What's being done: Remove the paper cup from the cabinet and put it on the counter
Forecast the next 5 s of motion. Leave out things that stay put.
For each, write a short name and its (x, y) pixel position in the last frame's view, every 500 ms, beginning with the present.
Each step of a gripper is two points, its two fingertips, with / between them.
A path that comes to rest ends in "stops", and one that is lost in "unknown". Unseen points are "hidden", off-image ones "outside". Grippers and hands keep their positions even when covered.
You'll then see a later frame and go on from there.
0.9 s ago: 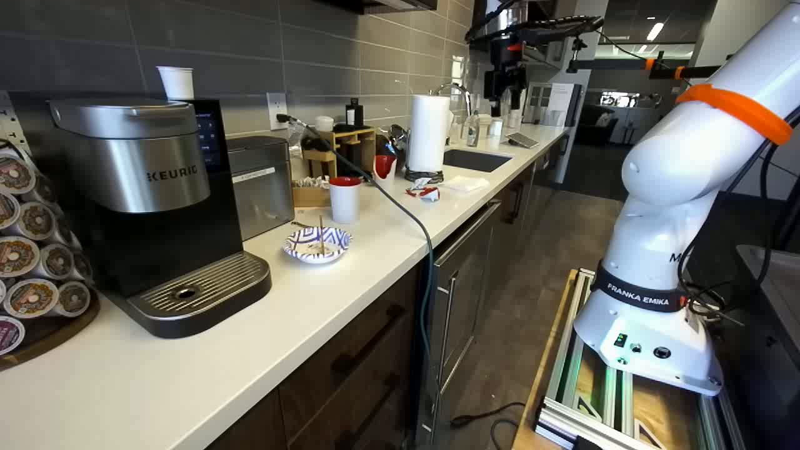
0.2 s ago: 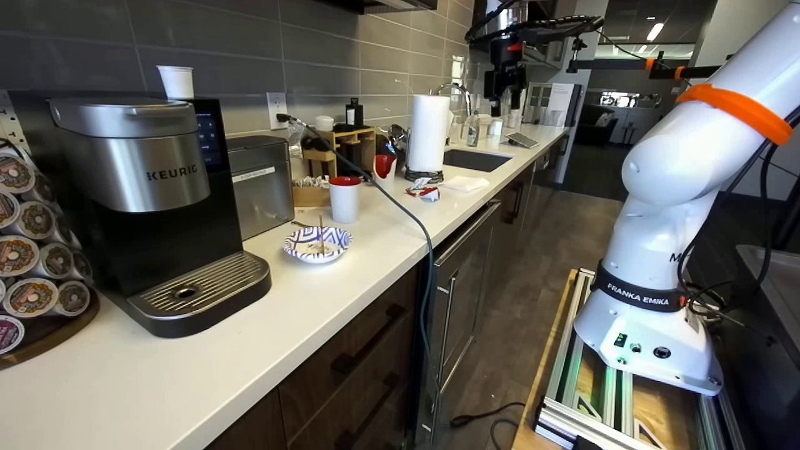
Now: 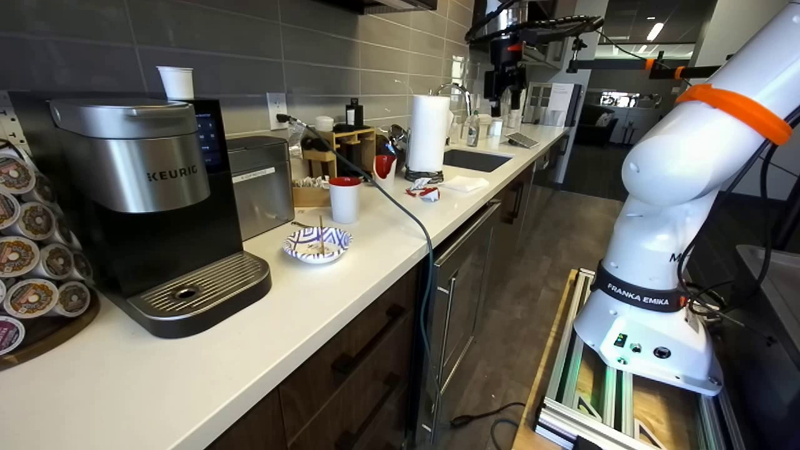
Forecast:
gripper: (515, 109)/(497, 117) (521, 100)/(504, 100) (550, 58)/(538, 44) (548, 62)/(535, 48) (510, 42)/(500, 22) outside outside outside outside outside outside

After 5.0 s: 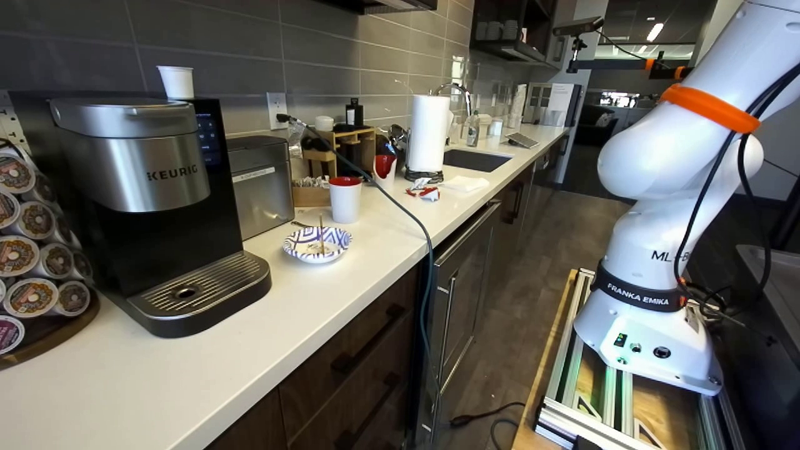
patterned white paper cup: hidden hidden hidden hidden hidden hidden hidden hidden (442, 34) (444, 95) (439, 124)
gripper: outside outside outside outside outside outside outside outside outside (455, 77)/(454, 77) (453, 91)/(452, 91)

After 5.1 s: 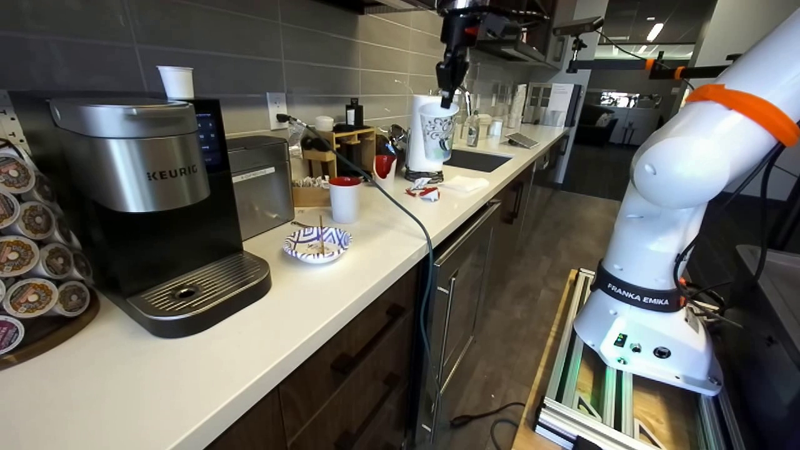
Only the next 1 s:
patterned white paper cup: (438, 131) (403, 190) (385, 211)
gripper: (446, 108)/(446, 109) (411, 166)/(410, 166) (395, 189)/(394, 189)

